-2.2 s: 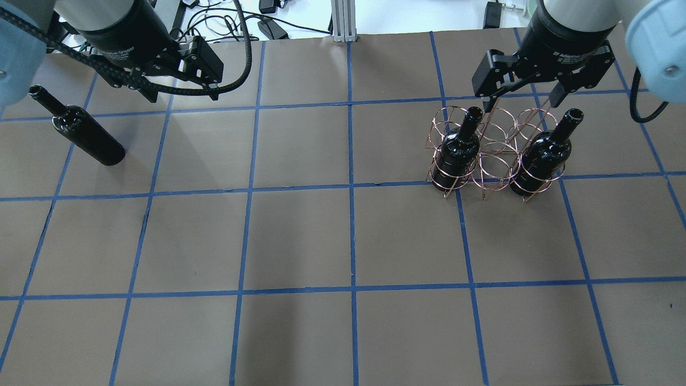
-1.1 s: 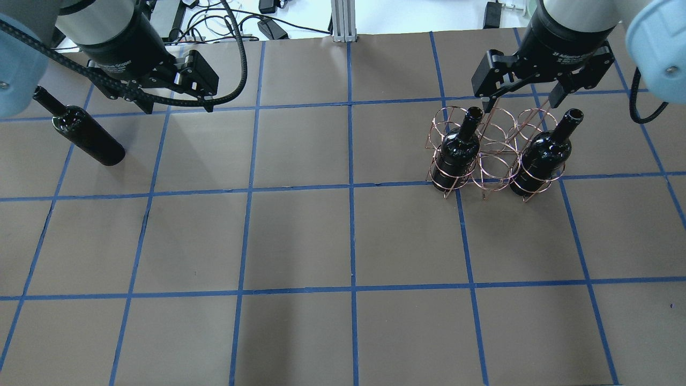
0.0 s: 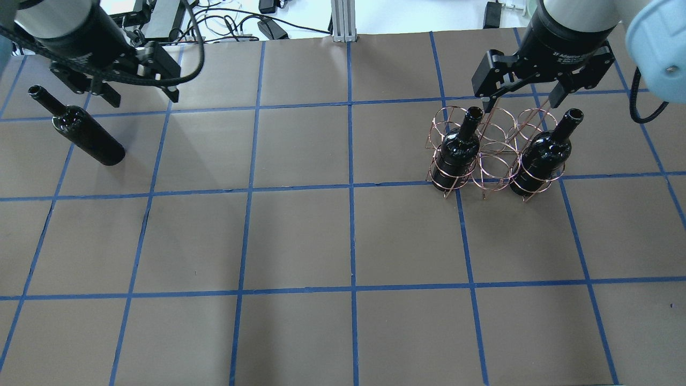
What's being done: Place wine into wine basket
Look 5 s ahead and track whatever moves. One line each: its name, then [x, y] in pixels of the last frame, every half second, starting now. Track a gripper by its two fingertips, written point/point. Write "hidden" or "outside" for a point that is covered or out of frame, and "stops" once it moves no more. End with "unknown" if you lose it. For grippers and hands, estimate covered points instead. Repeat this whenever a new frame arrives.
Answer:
dark wine bottle: [84, 130] [84, 130] [84, 130] [84, 130] [84, 130] [84, 130] [85, 126] [85, 122] [146, 122] [221, 134] [270, 169]
robot's left gripper: [83, 97]/[136, 93] [2, 90]/[52, 93] [5, 83]/[48, 88] [25, 86]/[62, 90] [35, 94]/[67, 97] [41, 104]/[61, 106] [39, 106]/[53, 107] [46, 97]/[60, 98] [113, 92]/[128, 92] [197, 107]/[213, 106] [248, 151]/[265, 150]

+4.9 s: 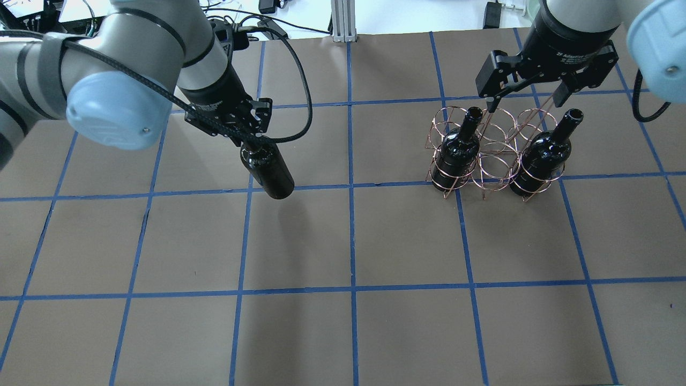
dark wine bottle: [265, 164] [287, 189] [285, 201] stops
robot's left gripper: [241, 143]/[257, 142] [267, 171]/[284, 170] [266, 181]/[283, 181] [260, 181]/[284, 181] [222, 142]/[274, 138] [145, 104]/[206, 93] [90, 90]/[155, 80] [25, 84]/[90, 78] outside/[56, 91] [1, 107]/[60, 104] [2, 106]/[60, 104]
robot's right gripper: [492, 106]/[554, 102] [491, 106]/[553, 102] [491, 108]/[553, 103] [490, 108]/[552, 104] [472, 109]/[534, 108] [397, 133]/[457, 134] [300, 156]/[354, 160] [250, 172]/[300, 180] [250, 177]/[296, 184] [254, 178]/[297, 184] [256, 177]/[295, 183]

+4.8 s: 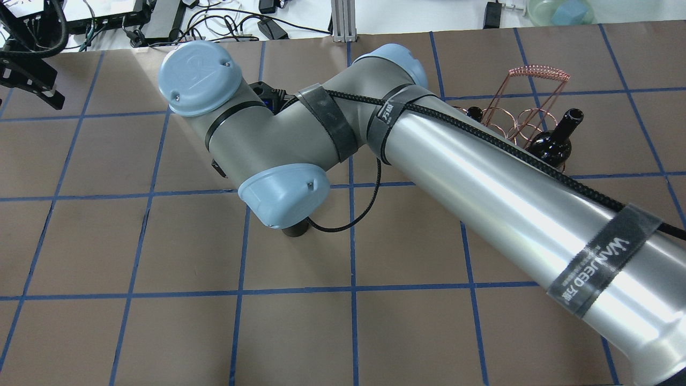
dark wine bottle: [285, 204] [285, 204] [285, 204] [286, 196] [338, 177] [413, 152] [483, 130] [532, 116] [527, 124] [519, 127] [517, 127]
robot's left gripper: [0, 106]/[59, 104] [6, 110]/[63, 107] [14, 118]/[70, 115] [13, 116]/[69, 113] [18, 125]/[73, 122] [22, 126]/[77, 123] [45, 122]/[99, 121] [94, 124]/[148, 126] [136, 137]/[188, 142] [166, 151]/[219, 156] [180, 160]/[232, 165]
robot's right gripper: [254, 177]/[296, 183] [259, 179]/[293, 184] [267, 181]/[287, 184] [269, 180]/[285, 182] [307, 151]/[326, 153] [438, 112]/[460, 113] [541, 83]/[564, 84] [549, 74]/[571, 77] [541, 89]/[562, 93] [533, 90]/[553, 93] [525, 96]/[545, 99]

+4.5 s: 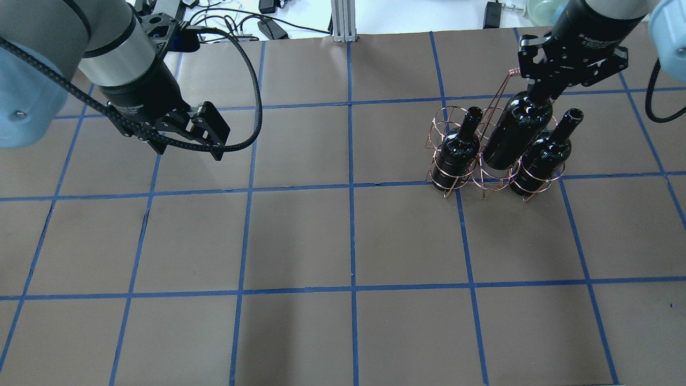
dark wine bottle: [519, 127] [518, 127] [516, 128] [514, 131] [511, 136] [507, 142] [503, 150] [500, 154] stops
robot's left gripper: [166, 151]/[219, 156] [180, 160]/[232, 165] [194, 161]/[247, 165] [197, 161]/[250, 164] [192, 147]/[245, 149] [181, 136]/[234, 136] [174, 133]/[227, 133] [171, 134]/[225, 134] [170, 134]/[224, 134] [168, 135]/[222, 135] [160, 129]/[215, 129]
robot's right gripper: [533, 89]/[554, 93] [525, 96]/[545, 99] [528, 94]/[548, 97] [528, 95]/[548, 97] [525, 103]/[545, 105] [518, 108]/[536, 110] [511, 122]/[529, 123] [509, 126]/[527, 128] [508, 130]/[525, 132] [505, 104]/[552, 108] [503, 99]/[565, 103]

